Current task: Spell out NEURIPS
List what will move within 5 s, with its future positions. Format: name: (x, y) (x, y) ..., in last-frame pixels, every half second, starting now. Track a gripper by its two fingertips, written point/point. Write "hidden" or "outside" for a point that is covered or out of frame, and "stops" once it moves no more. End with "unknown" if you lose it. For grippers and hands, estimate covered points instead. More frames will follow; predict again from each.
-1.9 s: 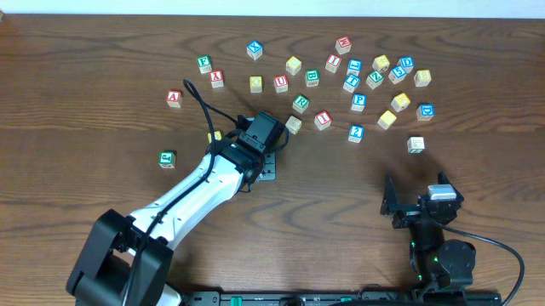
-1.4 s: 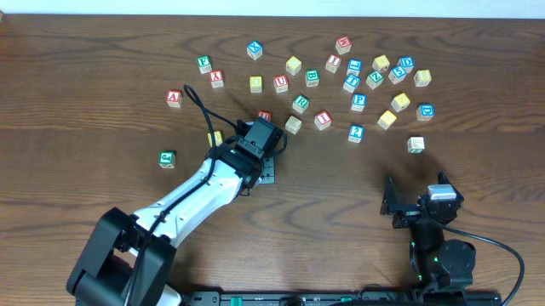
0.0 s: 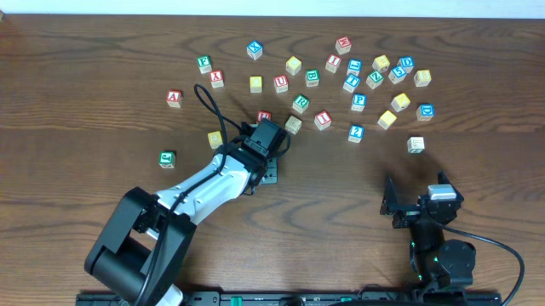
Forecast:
robot's left gripper: (252, 169)/(262, 169) (252, 169)/(262, 169) (251, 169)/(263, 169) (250, 169)/(264, 169) (250, 169)/(264, 169) (249, 159)/(264, 159) (245, 149)/(262, 150) (240, 128)/(260, 128) (242, 111)/(262, 111) (253, 112)/(273, 114) (243, 115)/(265, 117)

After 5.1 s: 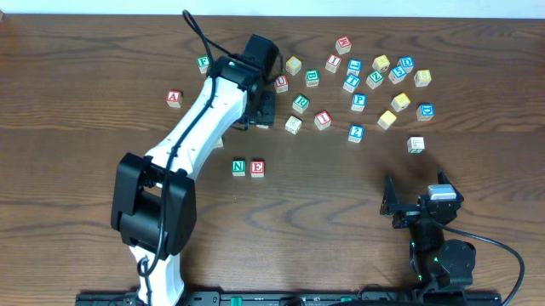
robot's left gripper: (242, 115)/(264, 117) (245, 114)/(269, 116) (248, 118)/(271, 121) (250, 114)/(273, 117) (250, 113)/(273, 116) (251, 120)/(273, 123) (255, 117)/(271, 120) stops

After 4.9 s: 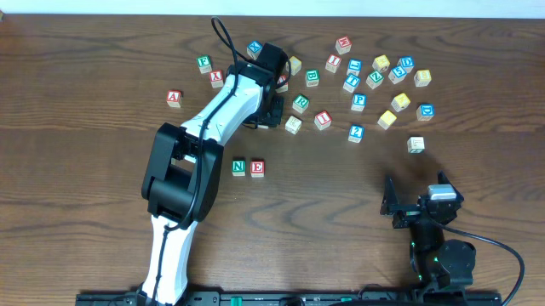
robot's left gripper: (256, 118)/(269, 120) (256, 117)/(269, 119) (257, 118)/(268, 120) (258, 118)/(268, 120) (258, 119)/(267, 120) (257, 98)/(268, 99) (276, 116)/(287, 118) (289, 141)/(300, 144) (286, 171)/(296, 173) (284, 170)/(294, 171) (277, 168)/(287, 169)

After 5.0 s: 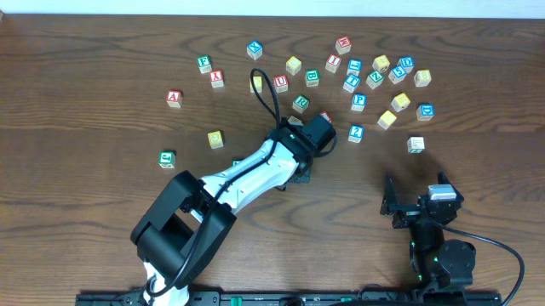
robot's left gripper: (277, 168)/(287, 169) (272, 168)/(281, 169) (271, 168)/(281, 169) (272, 168)/(281, 169) (272, 168)/(281, 169) (270, 169)/(282, 170) (270, 169)/(282, 170) (269, 168)/(283, 170) (268, 168)/(284, 170) (270, 162)/(287, 164) (272, 146)/(291, 148)

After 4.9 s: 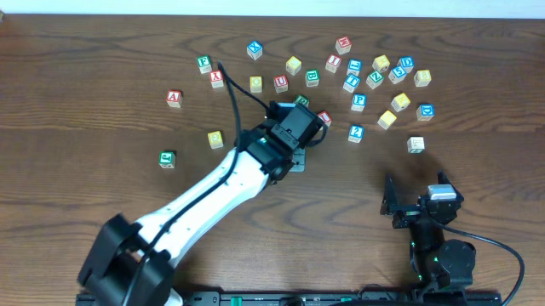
robot's left gripper: (272, 149)/(291, 151) (271, 143)/(293, 146) (266, 139)/(292, 143) (262, 135)/(287, 138) (267, 130)/(291, 133) (276, 122)/(300, 126) (274, 125)/(297, 128) (272, 124)/(295, 128) (273, 124)/(295, 127) (276, 118)/(298, 122) (285, 111)/(308, 116)

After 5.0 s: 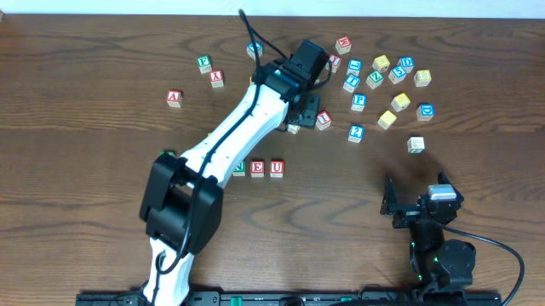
robot's left gripper: (285, 111)/(308, 116) (262, 95)/(287, 101) (254, 75)/(279, 84) (259, 85)/(287, 99) (276, 88)/(298, 101) (284, 88)/(305, 102) (287, 83)/(308, 97) (287, 92)/(306, 106) (293, 92)/(312, 106) stops

